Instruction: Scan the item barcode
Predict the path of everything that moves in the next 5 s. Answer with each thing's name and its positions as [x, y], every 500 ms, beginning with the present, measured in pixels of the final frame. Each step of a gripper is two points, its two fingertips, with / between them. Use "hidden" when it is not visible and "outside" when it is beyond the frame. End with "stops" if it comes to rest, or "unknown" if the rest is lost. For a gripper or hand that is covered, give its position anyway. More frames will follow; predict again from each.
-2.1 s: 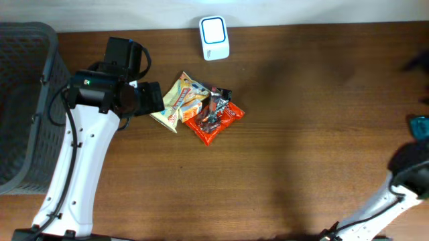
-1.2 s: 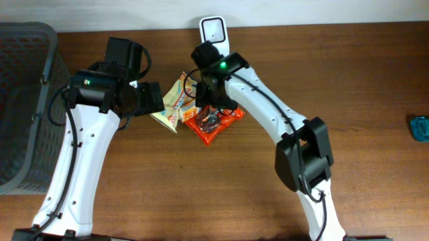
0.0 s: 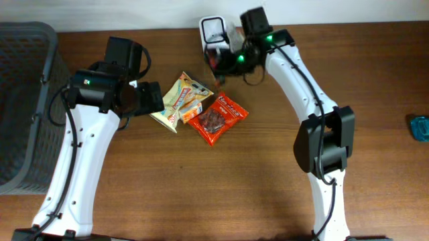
small black and red snack packet: [215, 65] [263, 20] [369, 70] hidden [422, 101] stops
red snack bag: [218, 118] [218, 118] [218, 118] [218, 118] [217, 119] [227, 122] [246, 125] [246, 126] stops
small orange box: [191, 110] [191, 110] [191, 110] [191, 110] [191, 110] [194, 115] [199, 124] stops
robot's right gripper: [216, 70]/[216, 70] [213, 35]/[214, 35] outside [414, 91]/outside [219, 111]/[249, 117] [218, 125]/[240, 134] [210, 141]/[240, 133] [233, 134]/[244, 132] [221, 107]/[221, 107] [259, 122]/[284, 124] [241, 132]/[248, 128]

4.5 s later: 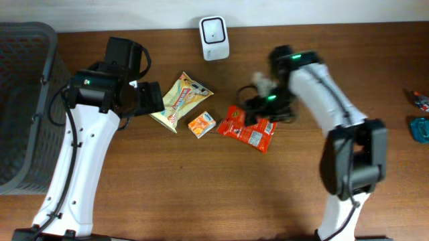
red snack bag: [247, 129] [248, 128] [247, 127] [237, 127] [231, 127] [234, 126] [254, 124] [262, 127] [269, 129] [266, 125] [252, 99]
robot's right gripper: [248, 126]/[272, 123] [243, 131]/[248, 128] [233, 132]/[256, 120] [231, 109]/[231, 109] [207, 133]/[231, 115] [226, 120]/[226, 120] [266, 116]/[283, 120] [254, 120]/[267, 116] [264, 126]/[265, 126] [253, 132]/[275, 120] [251, 104]/[252, 103]

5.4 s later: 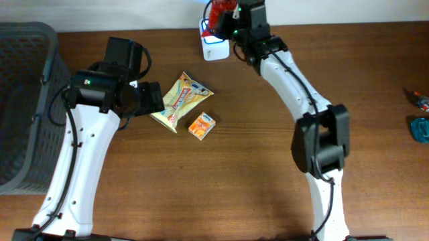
red snack bag: [219, 15] [315, 60] [412, 105] [407, 108] stops
small orange box: [202, 126] [202, 126] [202, 126] [202, 126] [202, 126] [203, 118] [204, 106] [205, 94] [239, 5] hidden hidden
robot's right gripper: [219, 18]/[220, 18] [244, 28]/[244, 29] [418, 92]/[419, 95] [331, 57]/[346, 76] [208, 122]/[226, 131] [205, 126]/[211, 130] [229, 100]/[229, 100] [209, 94]/[209, 94] [247, 3]/[247, 3] [233, 18]/[233, 18] outside

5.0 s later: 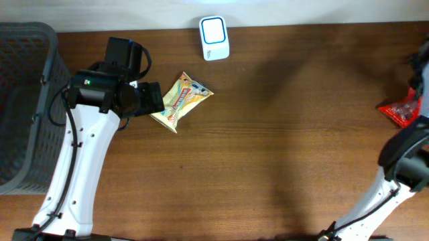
yellow wipes pack: [181, 101] [181, 101] [181, 101] [187, 105] [196, 114] [201, 121] [205, 125] [209, 128] [209, 128] [223, 126] [233, 124]
robot's left gripper: [116, 110]/[154, 101] [116, 110]/[154, 102] [126, 105]/[162, 97] [183, 91]/[183, 91] [209, 109]/[209, 109] [169, 99]/[169, 99] [164, 115]/[164, 115] [198, 126]/[198, 126] [170, 119]/[170, 119] [170, 124]/[189, 118] [200, 131]/[200, 131]
robot's right gripper: outside [325, 66]/[344, 82] [239, 80]/[265, 78] [239, 80]/[266, 78] [239, 80]/[266, 78] [212, 115]/[212, 115] [223, 134]/[223, 134] [224, 125]/[224, 125] [230, 124]/[235, 123] [232, 120]/[261, 118] [261, 103]/[289, 108]

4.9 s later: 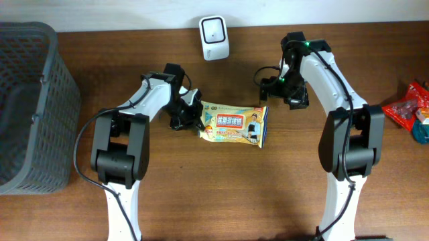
yellow wipes pack: [233, 124] hidden [203, 108] [205, 112] [208, 112] [216, 112] [158, 92] [154, 91] [190, 104] [190, 104] [214, 75]
robot's left gripper: [202, 129]/[204, 129] [116, 72]/[116, 72] [221, 106]/[229, 106] [171, 102]/[171, 102] [163, 116]/[163, 116] [182, 115]/[196, 110] [110, 64]/[110, 64] [187, 86]/[189, 86] [127, 69]/[161, 60] [103, 81]/[135, 66] [101, 82]/[133, 68]
robot's right gripper: [261, 103]/[289, 108] [261, 103]/[289, 108] [261, 103]/[289, 108] [225, 103]/[225, 103] [230, 125]/[237, 125] [241, 101]/[269, 105] [244, 99]/[274, 103] [244, 99]/[274, 103] [223, 88]/[250, 87] [187, 113]/[199, 95] [217, 78]/[217, 78]

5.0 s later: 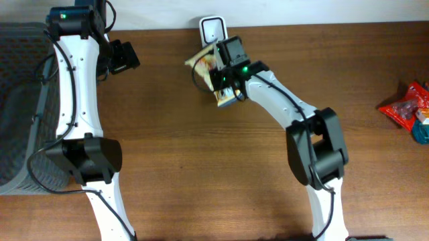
yellow wipes pack: [214, 75] [209, 17] [227, 11] [289, 33] [421, 105] [419, 105] stops
robot's left gripper: [101, 82]/[133, 68] [101, 83]/[133, 68] [101, 83]/[133, 68] [101, 83]/[133, 68] [101, 83]/[133, 68] [101, 83]/[133, 68] [101, 83]/[133, 68] [101, 83]/[133, 69] [101, 83]/[133, 69] [101, 83]/[133, 69] [111, 73]/[149, 62]
robot's right gripper: [217, 78]/[217, 78] [213, 27]/[213, 27] [226, 15]/[226, 15] [315, 8]/[315, 8] [425, 77]/outside [368, 89]/[402, 109] [318, 162]/[353, 169] [294, 148]/[329, 138] [298, 148]/[332, 142] stops

